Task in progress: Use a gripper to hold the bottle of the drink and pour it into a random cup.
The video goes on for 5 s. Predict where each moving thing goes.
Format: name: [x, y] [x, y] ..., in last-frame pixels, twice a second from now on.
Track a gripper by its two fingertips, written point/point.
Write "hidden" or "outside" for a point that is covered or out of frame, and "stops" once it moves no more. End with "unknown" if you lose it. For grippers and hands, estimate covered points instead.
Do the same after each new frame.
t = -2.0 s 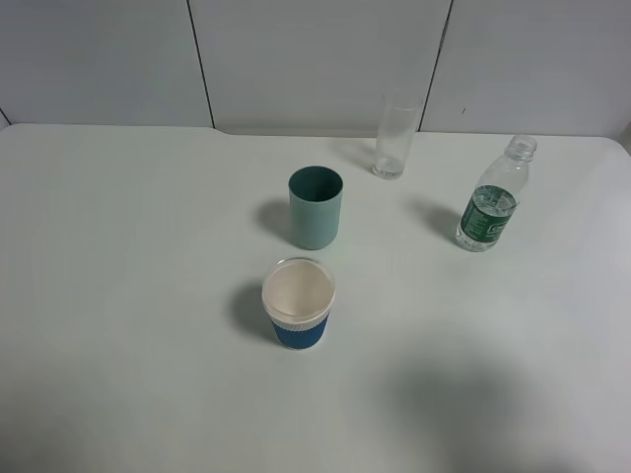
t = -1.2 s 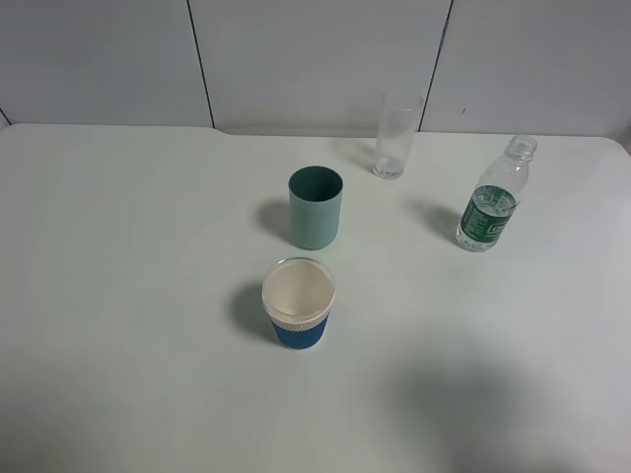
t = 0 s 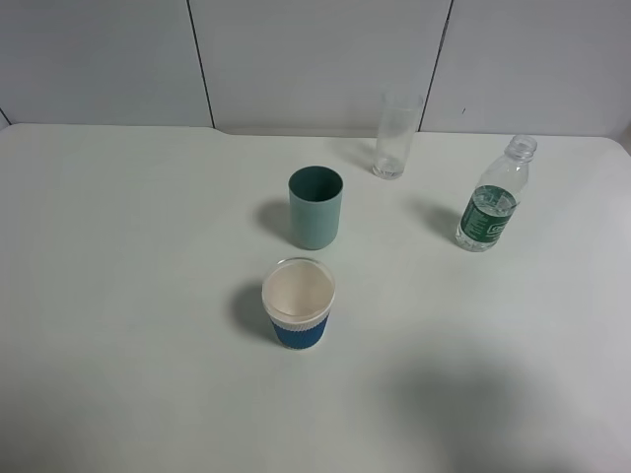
black gripper: outside outside outside outside [597, 185]/[628, 176] [554, 194]/[606, 174] [524, 205]/[577, 185] [508, 226]/[567, 203] [496, 243]/[560, 217] [484, 246]/[546, 222] [478, 242]/[539, 218]

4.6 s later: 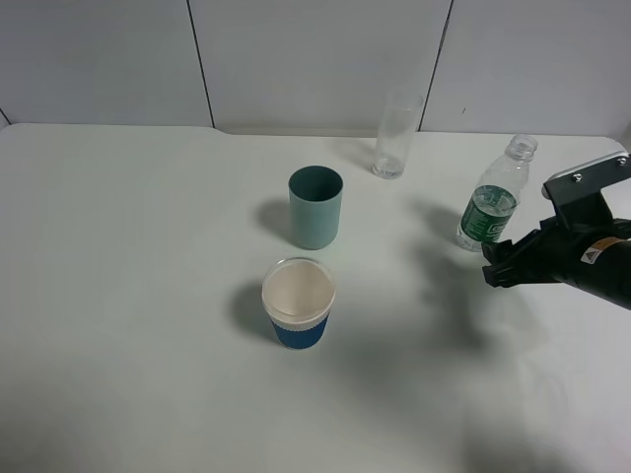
clear plastic bottle with green label: [496, 196] [496, 196] [496, 196] [497, 195] [501, 192] [504, 190] [504, 187] [506, 186] [518, 182] [543, 167] [558, 159]
black gripper: [483, 246]/[544, 223] [478, 241]/[538, 217] [472, 236]/[532, 212] [472, 226]/[530, 202] [472, 216]/[529, 192] [470, 207]/[527, 184] [471, 200]/[524, 179] [476, 197]/[522, 182] [487, 190]/[533, 176] [511, 176]/[559, 163] [526, 168]/[573, 156]

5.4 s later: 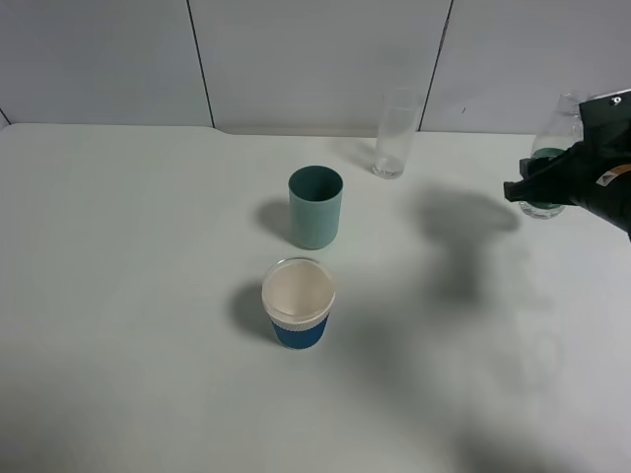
clear plastic bottle with green label: [555, 158] [551, 143] [546, 128] [541, 113] [524, 118] [514, 131] [527, 120] [541, 124] [524, 101] [512, 100] [514, 110]
black gripper: [523, 165]/[571, 155] [518, 150]/[566, 140] [513, 135]/[562, 125] [509, 121]/[557, 110] [493, 128]/[541, 118] [491, 135]/[534, 126] [504, 120]/[546, 114] [519, 125]/[560, 111] [502, 105]/[543, 89] [491, 107]/[530, 87] [495, 120]/[530, 96]

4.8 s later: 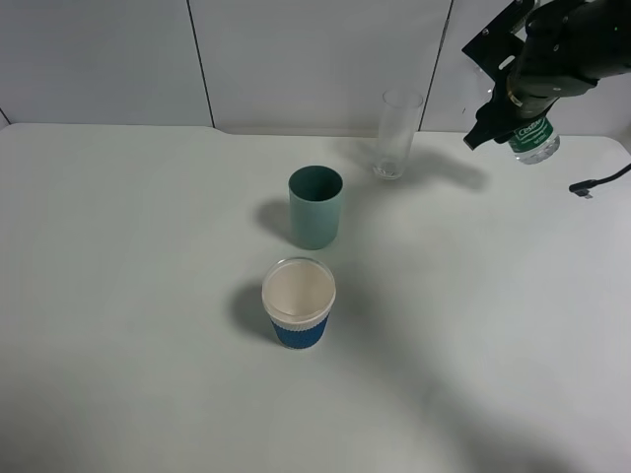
clear plastic bottle with green label: [514, 111] [516, 107] [518, 96] [512, 96] [506, 96] [490, 90] [489, 88] [491, 87] [495, 86] stops
black gripper: [494, 121]/[530, 98] [497, 118]/[531, 92] [500, 107]/[534, 80] [495, 110]/[526, 80] [491, 112]/[518, 79] [478, 107]/[501, 71] [479, 107]/[497, 69] [482, 107]/[498, 67] [486, 106]/[499, 66] stops

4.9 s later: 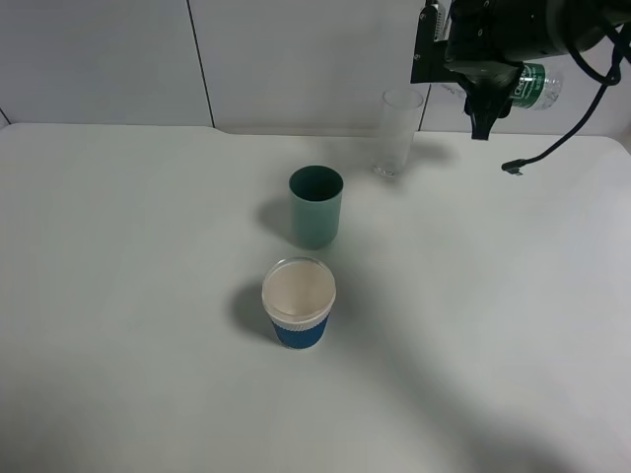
clear plastic bottle with green label: [496, 82] [499, 84] [500, 86] [497, 88] [495, 87] [495, 78] [497, 76] [500, 76] [504, 75] [509, 74] [511, 73]
black gripper: [489, 102]/[498, 61] [493, 105]/[500, 63] [494, 107]/[500, 65] [492, 108]/[497, 66] [490, 107]/[494, 65] [489, 99]/[493, 57] [492, 98]/[494, 55] [496, 98]/[496, 54] [501, 97]/[499, 54] [506, 95]/[501, 53] [509, 94]/[503, 52]

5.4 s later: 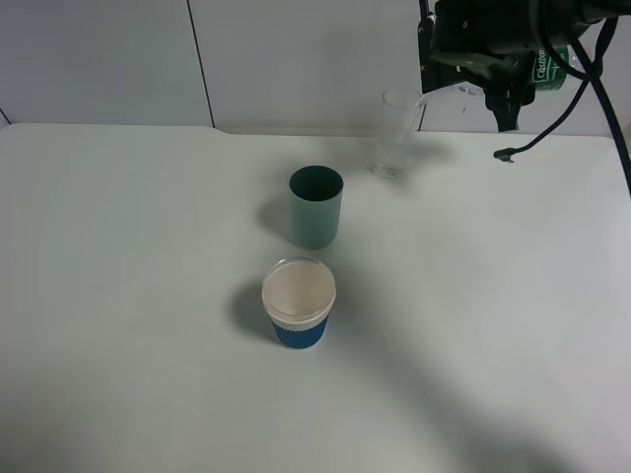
clear plastic bottle with green label: [513, 72] [518, 70] [518, 68] [517, 67] [514, 64] [511, 64] [512, 62] [511, 62] [503, 61] [496, 60] [494, 59]
black gripper: [513, 93]/[504, 51] [517, 90]/[508, 49] [516, 90]/[508, 48] [514, 88]/[507, 46] [511, 85]/[505, 43] [508, 86]/[501, 43] [510, 84]/[501, 41] [509, 84]/[500, 41] [502, 83]/[493, 40] [495, 82]/[486, 40] [495, 81]/[483, 38]

